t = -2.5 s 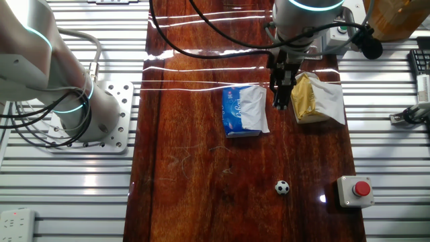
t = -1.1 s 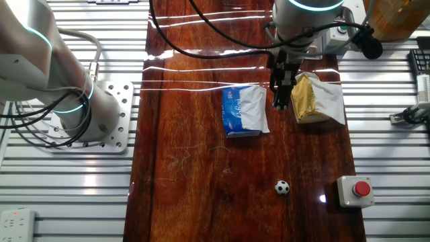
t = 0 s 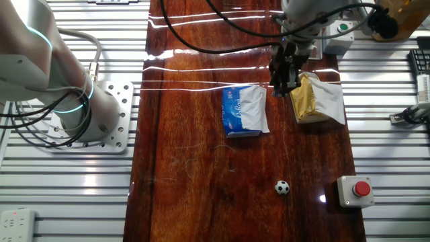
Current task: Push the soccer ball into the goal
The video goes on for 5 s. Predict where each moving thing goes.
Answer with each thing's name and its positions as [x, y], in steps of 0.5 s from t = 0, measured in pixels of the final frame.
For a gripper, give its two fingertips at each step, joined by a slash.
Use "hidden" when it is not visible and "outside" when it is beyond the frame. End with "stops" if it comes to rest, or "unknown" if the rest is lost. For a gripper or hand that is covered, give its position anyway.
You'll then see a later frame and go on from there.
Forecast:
gripper: [273, 83]/[276, 97] [274, 90]/[274, 91] [274, 90]/[274, 90] [274, 90]/[274, 90] [274, 95]/[274, 95] [278, 126]/[278, 126] [295, 150]/[295, 150] [298, 173]/[298, 173] [297, 176]/[297, 176] stops

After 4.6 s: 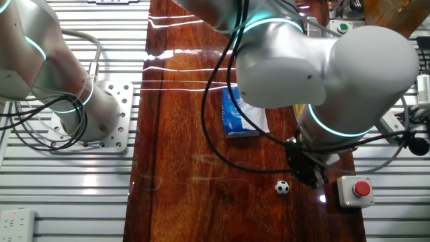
gripper: [295, 176]/[295, 176] [295, 176]/[295, 176] [296, 176]/[296, 176] [296, 177]/[296, 177] [296, 176]/[296, 176] [296, 176]/[296, 176] [296, 181]/[296, 181] [297, 191]/[297, 191] [291, 200]/[291, 200] [285, 206]/[285, 206] [286, 205]/[286, 205]

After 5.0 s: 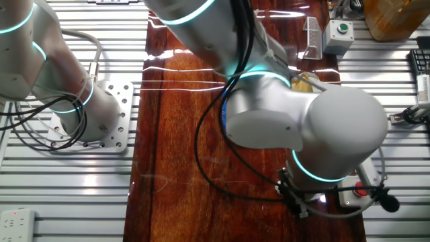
small black and white soccer ball: [282, 188] [282, 188] hidden hidden hidden [282, 179] hidden hidden [279, 172] stops
gripper: [287, 204]/[287, 204] [290, 201]/[290, 201] [286, 203]/[286, 203] [284, 203]/[284, 203] [281, 204]/[281, 204] [284, 197]/[284, 197] [284, 193]/[284, 193] [286, 191]/[286, 191] stops

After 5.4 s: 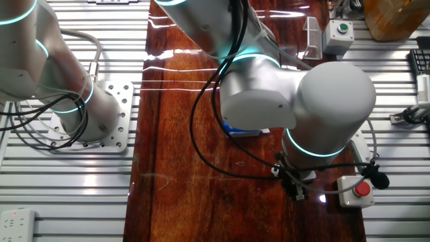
gripper: [287, 189]/[287, 189] [286, 189]/[286, 189] [286, 189]/[286, 189] [286, 189]/[286, 189] [285, 189]/[285, 189] [284, 185]/[284, 185] [284, 182]/[284, 182] [283, 186]/[283, 186] [279, 188]/[279, 188] [279, 187]/[279, 187] [282, 181]/[282, 181]

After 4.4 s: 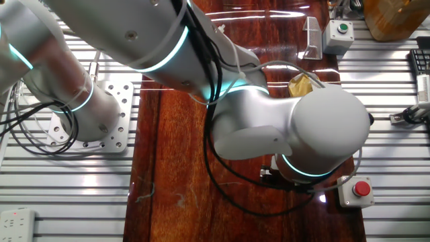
gripper: [280, 187]/[280, 187] [281, 183]/[281, 183] [283, 180]/[283, 180] [286, 174]/[286, 174] [286, 172]/[286, 172] [281, 181]/[281, 181] [273, 184]/[273, 184] [273, 184]/[273, 184] [278, 182]/[278, 182] [278, 179]/[278, 179] [276, 178]/[276, 178]

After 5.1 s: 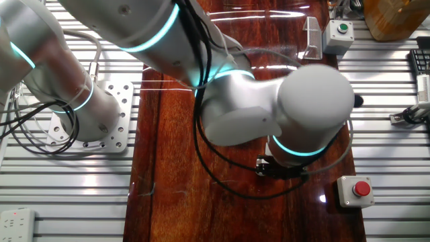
gripper: [277, 178]/[277, 178] [275, 182]/[275, 182] [266, 183]/[266, 183] [267, 180]/[267, 180] [274, 174]/[274, 174] [278, 170]/[278, 170] [276, 170]/[276, 170] [272, 169]/[272, 169] [277, 156]/[277, 156] [278, 150]/[278, 150] [283, 144]/[283, 144]

